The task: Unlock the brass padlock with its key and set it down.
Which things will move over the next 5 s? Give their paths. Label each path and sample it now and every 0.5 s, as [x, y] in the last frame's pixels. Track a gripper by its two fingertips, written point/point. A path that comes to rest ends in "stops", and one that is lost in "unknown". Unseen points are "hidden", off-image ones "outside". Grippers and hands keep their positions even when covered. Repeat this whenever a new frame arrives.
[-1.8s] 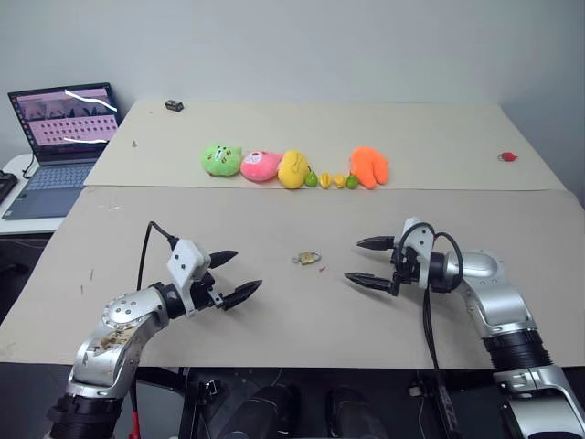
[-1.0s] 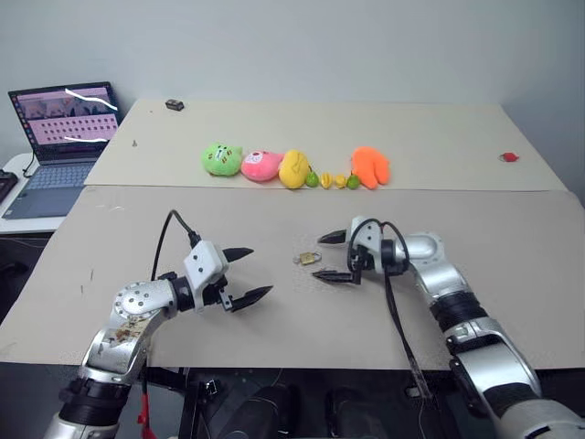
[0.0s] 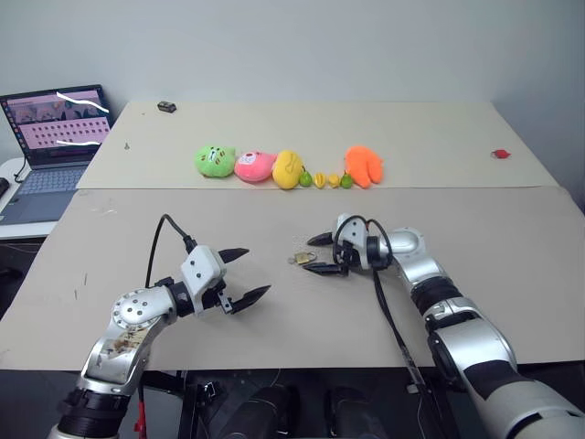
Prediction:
brass padlock: [304, 258] [303, 255] [316, 249] [314, 252] [312, 255] stops
small silver key: [292, 261] [290, 253] [302, 246] [299, 250] [296, 252] [295, 252] [293, 251] [292, 251] hidden hidden [292, 251]
left gripper: [250, 251]/[271, 286] [250, 244]/[273, 278] [246, 248]/[269, 280] [269, 247]/[276, 264] [289, 241]/[282, 246] [287, 241]/[280, 248] [285, 241]/[278, 250] [297, 245]/[290, 252] [298, 246]/[293, 251] [299, 248]/[295, 252] [293, 248]/[288, 253]
right gripper: [306, 242]/[302, 266] [305, 249]/[302, 262] [317, 241]/[315, 257] [315, 244]/[312, 260] [313, 247]/[310, 262] stops

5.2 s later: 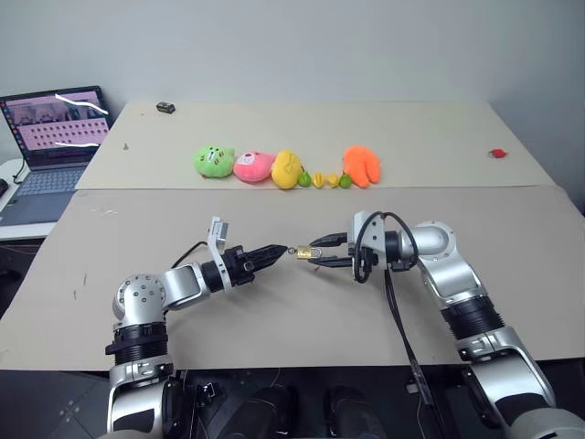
left gripper: [288, 247]/[282, 252] [297, 249]/[294, 252] [297, 249]/[295, 252] [297, 248]/[294, 252] [289, 241]/[281, 249] [290, 257]/[281, 265] [294, 255]/[285, 264] [296, 246]/[290, 253] [297, 248]/[295, 252] stops

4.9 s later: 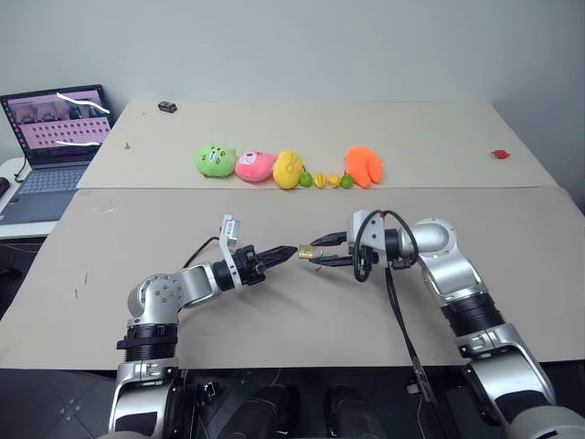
brass padlock: [310, 252] [311, 252] [312, 253] [312, 256] [313, 257] [313, 257] [312, 257] [312, 256] [313, 254] [314, 256] [297, 247]
left gripper: [298, 248]/[296, 251] [300, 247]/[298, 250] [301, 248]/[299, 251] [300, 252]/[299, 254] [300, 239]/[295, 246] [292, 229]/[285, 242] [301, 243]/[294, 256] [307, 252]/[302, 258] [309, 251]/[305, 256] [310, 254]/[305, 258] [293, 245]/[288, 249]
right gripper: [310, 243]/[309, 260] [311, 243]/[310, 260] [312, 245]/[310, 261] [311, 247]/[309, 263] [312, 249]/[311, 264] [312, 249]/[311, 264] [311, 248]/[309, 264] [311, 247]/[310, 264] [312, 245]/[311, 262] [313, 238]/[310, 273] [330, 232]/[327, 258]

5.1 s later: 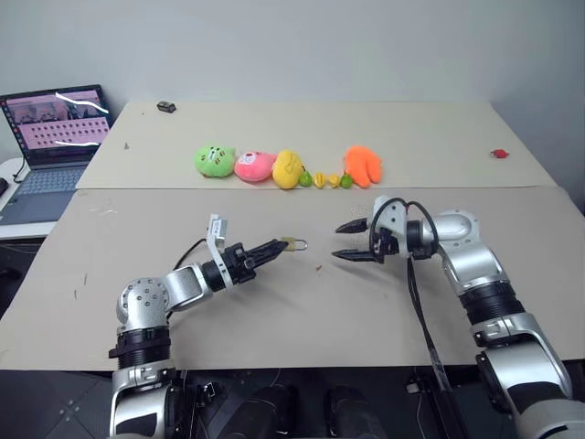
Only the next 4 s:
brass padlock: [292, 244] [302, 246] [305, 247] [305, 248] [303, 247] [301, 245] [298, 248] [296, 258] [293, 268]
left gripper: [289, 242]/[284, 247] [298, 244]/[293, 248] [301, 246]/[296, 250] [300, 247]/[296, 251] [299, 246]/[295, 250] [297, 245]/[293, 249] [296, 248]/[291, 253] [294, 253]/[289, 259] [293, 259]/[287, 266]
right gripper: [335, 230]/[331, 253] [325, 246]/[324, 253] [318, 243]/[318, 246] [314, 240]/[314, 242] [313, 244]/[312, 247] [306, 246]/[305, 250] [304, 234]/[304, 237] [308, 226]/[308, 229] [311, 218]/[311, 220]

